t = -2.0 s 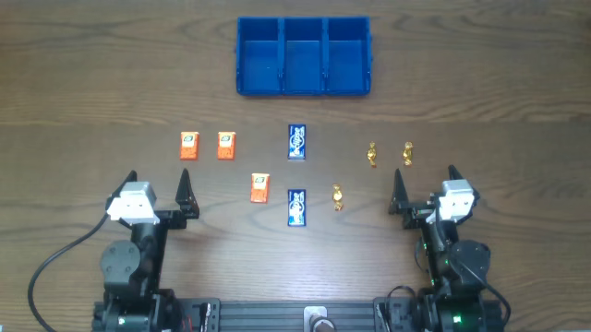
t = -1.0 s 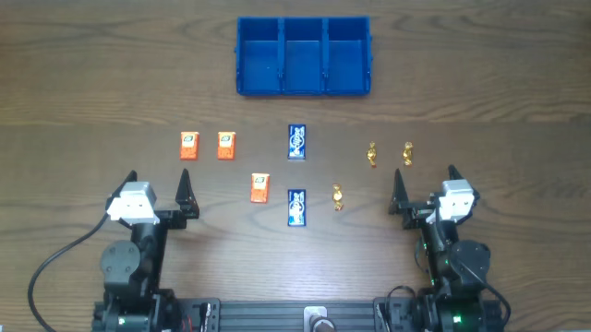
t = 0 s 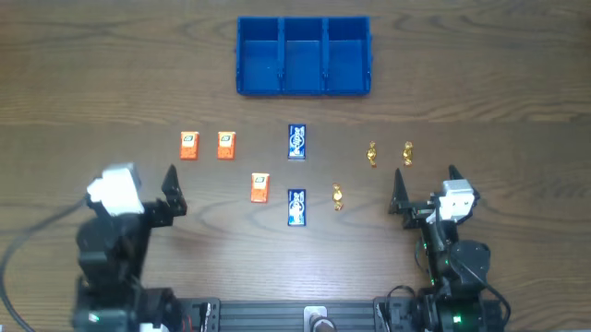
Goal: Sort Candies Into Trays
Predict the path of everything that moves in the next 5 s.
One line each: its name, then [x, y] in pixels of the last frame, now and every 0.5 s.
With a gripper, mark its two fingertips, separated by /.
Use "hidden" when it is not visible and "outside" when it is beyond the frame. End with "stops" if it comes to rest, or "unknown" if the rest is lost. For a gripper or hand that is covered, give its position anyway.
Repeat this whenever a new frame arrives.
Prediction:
orange Tic Tac box: [188, 145] [188, 145] hidden hidden [199, 67] hidden [254, 70] [254, 70] [254, 70] hidden hidden
robot's left gripper: [127, 162]/[178, 161] [168, 140]/[209, 140] [175, 136]/[211, 140] [186, 140]/[206, 142] [192, 113]/[205, 114] [262, 32]/[276, 32] [253, 39]/[270, 39] [211, 59]/[251, 59] [216, 146]/[246, 146] [224, 143]/[244, 143] [237, 100]/[252, 100]

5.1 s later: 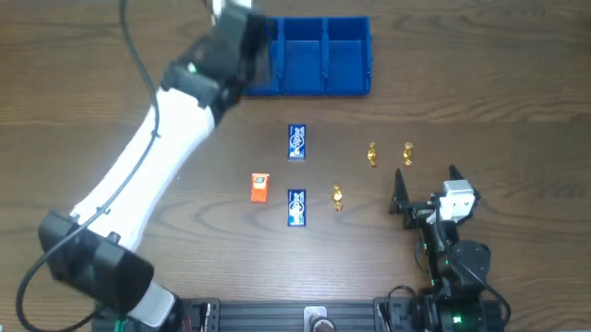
orange Tic Tac box: [260, 187] [260, 187] [260, 187] hidden hidden hidden hidden [260, 73] stops
robot's left gripper: [248, 42]/[265, 42] [254, 41]/[275, 41] [249, 83]/[287, 83] [251, 191]/[280, 190] [260, 188]/[276, 188] [262, 106]/[278, 105] [253, 44]/[268, 44] [207, 19]/[247, 14] [110, 145]/[166, 143] [145, 166]/[193, 168] [145, 166]/[193, 168]

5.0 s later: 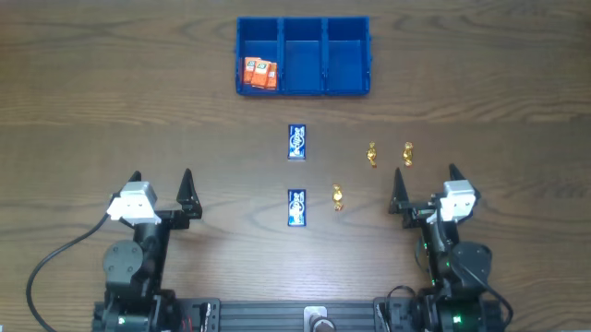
blue Eclipse mint tin: [296, 207] [296, 207] [296, 207] [296, 207] [296, 207] hidden hidden hidden [302, 70] stops
robot's right gripper: [398, 169]/[447, 163] [322, 160]/[361, 148] [275, 220]/[317, 215] [280, 211]/[314, 210] [295, 208]/[308, 207] [292, 36]/[306, 35] [287, 47]/[320, 45] [285, 140]/[318, 136] [292, 146]/[305, 146] [305, 8]/[321, 8] [293, 48]/[320, 45]

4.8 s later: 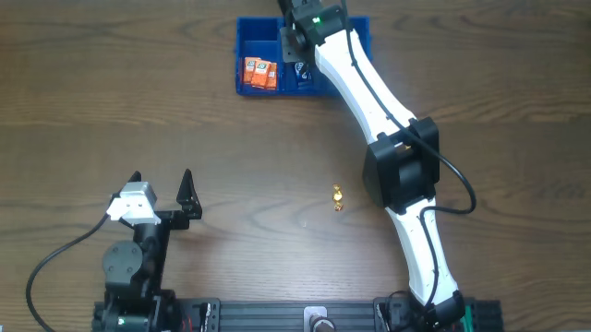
blue Eclipse mint tin: [302, 70] hidden [315, 71] stops
gold-wrapped candy: [337, 197] [337, 197] [337, 197] hidden hidden hidden hidden [338, 51] stops
robot's right gripper: [300, 47]/[313, 46] [299, 56]/[332, 53] [328, 185]/[358, 183] [325, 199]/[346, 197] [336, 193]/[342, 193] [353, 27]/[359, 27] [338, 45]/[363, 45] [363, 123]/[390, 123] [358, 154]/[382, 154] [368, 152]/[374, 153] [355, 28]/[362, 28]

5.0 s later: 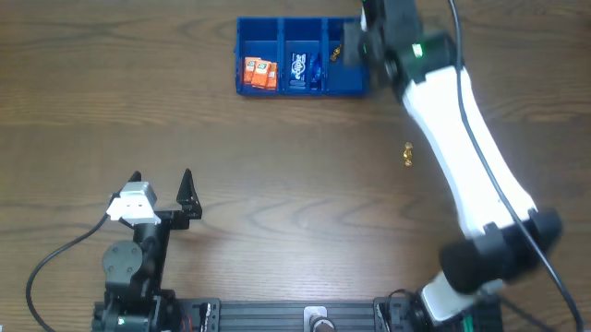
gold-wrapped candy: [407, 153] [407, 153] [407, 153] [407, 153] [407, 153] [407, 153] hidden hidden hidden [349, 78] [349, 78]
robot's right gripper: [355, 28]/[362, 28] [350, 40]/[357, 40] [351, 51]/[389, 51] [393, 136]/[430, 139] [389, 154]/[423, 157] [397, 151]/[424, 153] [403, 151]/[414, 152] [360, 118]/[367, 117] [348, 41]/[358, 41] [341, 49]/[372, 48] [424, 141]/[476, 147]

